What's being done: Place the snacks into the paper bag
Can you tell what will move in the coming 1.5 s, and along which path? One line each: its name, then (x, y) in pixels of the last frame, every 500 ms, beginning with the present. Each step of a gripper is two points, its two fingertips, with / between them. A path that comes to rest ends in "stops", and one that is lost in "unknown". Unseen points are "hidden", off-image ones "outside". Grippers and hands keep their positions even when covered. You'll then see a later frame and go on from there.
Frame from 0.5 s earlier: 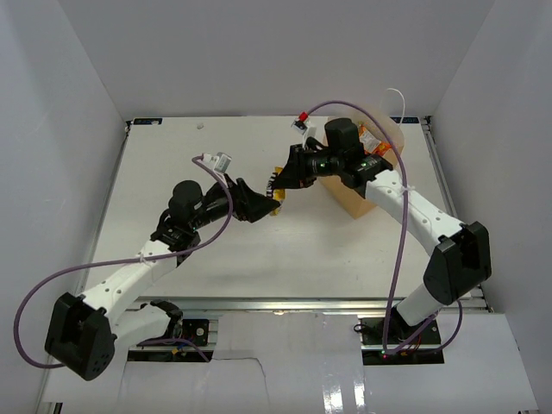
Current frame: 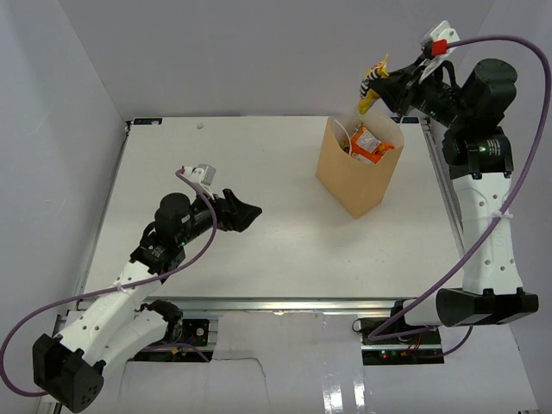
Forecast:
robot's left gripper: (240, 204)/(261, 209) (231, 211)/(253, 214) (225, 214)/(248, 212) (226, 208)/(250, 205)
robot's right gripper: (369, 81)/(372, 78) (362, 121)/(377, 112) (370, 133)/(396, 118) (387, 176)/(418, 169)

